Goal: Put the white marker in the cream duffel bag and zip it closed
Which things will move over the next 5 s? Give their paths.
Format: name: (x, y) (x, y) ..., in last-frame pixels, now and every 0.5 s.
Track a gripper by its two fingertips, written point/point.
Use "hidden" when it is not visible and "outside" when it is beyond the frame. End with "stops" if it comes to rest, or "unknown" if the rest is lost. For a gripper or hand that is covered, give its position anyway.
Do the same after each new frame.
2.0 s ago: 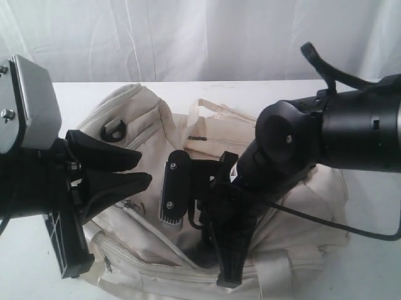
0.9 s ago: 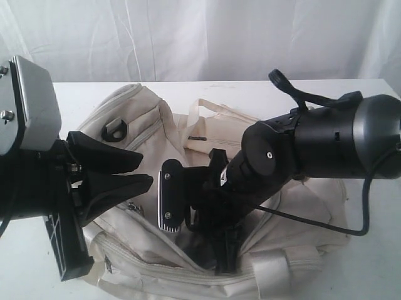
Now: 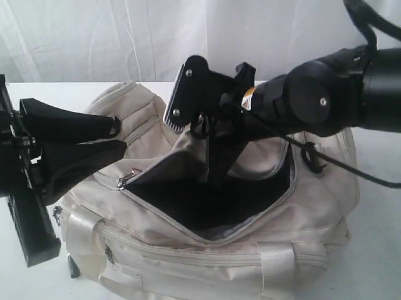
robot's left gripper: (90, 127)/(101, 160) (109, 189)/(111, 237) (118, 184)/(123, 239) (166, 151)/(171, 199) (167, 149)/(178, 190) (168, 161)/(178, 206) (161, 133)/(171, 148) outside outside/(3, 88) (131, 114)/(140, 141) (159, 116)/(165, 162)
robot's right gripper: (199, 131)/(199, 130) (207, 100)/(207, 99) (208, 105)/(208, 105) (207, 106)/(207, 105) (208, 111)/(209, 110) (208, 111)/(208, 110) (208, 110)/(208, 109) (208, 110)/(208, 109) (208, 110)/(208, 109) (206, 106)/(207, 105) (211, 94)/(211, 94)

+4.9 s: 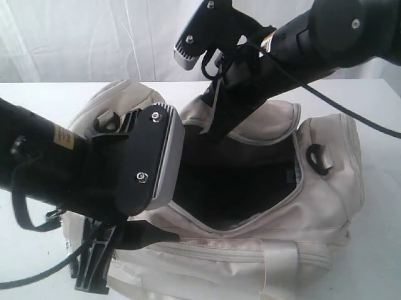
cream duffel bag: (212, 194) (213, 193) (215, 189) (219, 180) (222, 177) (226, 176) (227, 179) (223, 189) (220, 198) (218, 200) (215, 202)
robot's left gripper: (156, 113)/(163, 159) (167, 120)/(172, 163) (166, 168)/(166, 174) (151, 173)/(151, 179) (144, 170)/(145, 176) (143, 170)/(144, 176) (144, 167)/(145, 173) (148, 162)/(149, 168) (148, 162)/(149, 168) (148, 163)/(149, 169) (132, 94)/(148, 132)
robot's right gripper: (209, 100)/(209, 100) (207, 101)/(208, 101) (204, 82)/(205, 81) (219, 23)/(220, 22) (250, 16)/(250, 15) (274, 21)/(275, 21) (283, 24)/(283, 23) (269, 55)/(270, 53) (259, 71)/(275, 55) (281, 97)/(297, 82) (279, 107)/(296, 92)

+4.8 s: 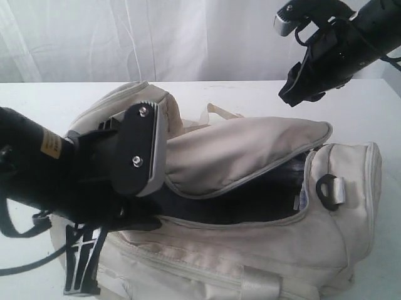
cream duffel bag: (216, 202) (212, 202) (210, 202) (210, 202) (210, 203) (212, 203) (216, 205) (261, 208) (288, 210) stops
robot's left gripper: (142, 133)/(146, 150) (100, 67)/(122, 103) (7, 104)/(39, 126) outside/(24, 163) (14, 191)/(51, 180) (53, 191)/(83, 187) (62, 208)/(92, 205) (168, 206)/(187, 227) (53, 101)/(86, 105) (36, 198)/(68, 191) (50, 212)/(81, 204)
robot's right gripper: (282, 100)/(299, 86) (280, 112)/(296, 100) (311, 118)/(333, 105) (315, 135)/(338, 122) (313, 135)/(336, 122) (313, 135)/(336, 122) (313, 136)/(336, 123) (312, 144)/(334, 131) stops

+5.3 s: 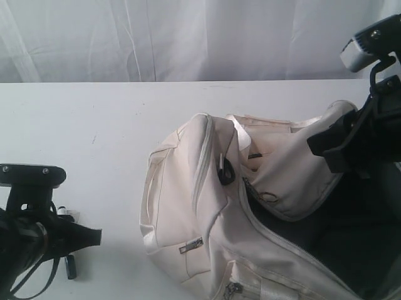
white marker: (67, 242) (70, 241) (70, 241) (70, 241) (70, 241) (71, 241) (73, 242) (87, 221) (153, 152) (234, 118) (291, 145)
robot's left gripper: (63, 220)/(93, 214) (61, 234)/(91, 230) (80, 209)/(82, 208) (51, 204)/(91, 181) (58, 220)/(98, 200) (75, 223)/(113, 205) (90, 222)/(103, 216) (100, 203)/(113, 199) (151, 107)/(163, 102) (231, 64)/(243, 56) (295, 96)/(310, 92)
robot's right gripper: (310, 146)/(332, 133) (310, 146)/(332, 133) (311, 145)/(331, 133) (311, 144)/(332, 132) (311, 144)/(332, 132) (311, 144)/(331, 132) (311, 144)/(331, 132) (315, 131)/(337, 119) (326, 111)/(350, 98) (350, 98)/(378, 84) outside

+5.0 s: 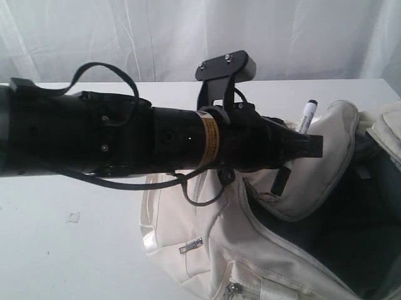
white marker: (294, 148) (348, 184) (348, 209) (331, 247) stops
robot's left gripper: (299, 98)/(314, 94) (360, 134)/(378, 132) (369, 164)/(390, 166) (371, 139)/outside (263, 83)/(290, 84) (242, 100)/(267, 102) (201, 40)/(227, 44) (259, 180)/(263, 204) outside outside (111, 76)/(147, 77)
robot's right gripper: outside outside outside outside outside (392, 156)/outside (377, 142)/outside (370, 136)/(399, 124) (356, 131)/(384, 122) (344, 138)/(371, 131) (345, 125)/(372, 117)

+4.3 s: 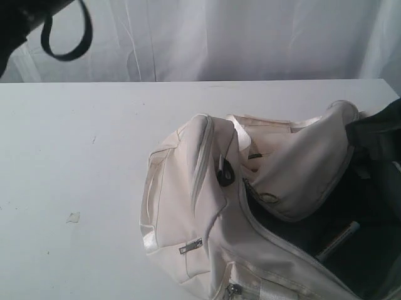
cream duffel bag: (288, 210) (288, 210) (288, 210) (287, 208) (285, 203) stops
white marker: (331, 247) (331, 247) (331, 247) (329, 246) (324, 241) stops
robot's left gripper: outside (117, 112)/(130, 116) (131, 81)/(167, 79) (151, 86)/(187, 82) (165, 81)/(172, 80) (168, 74)/(176, 74) (169, 77)/(177, 76) (170, 77)/(177, 77) (170, 77)/(177, 77) (170, 76)/(177, 76) (169, 73)/(176, 73)
robot's right gripper: (346, 135)/(373, 128) (345, 131)/(371, 123) (346, 116)/(374, 107) (344, 137)/(370, 126) (324, 184)/(343, 168) (284, 190)/(300, 178) (263, 191)/(281, 183) (262, 212)/(276, 189) (264, 209)/(274, 190) (268, 200)/(269, 199) (265, 197)/(265, 196)

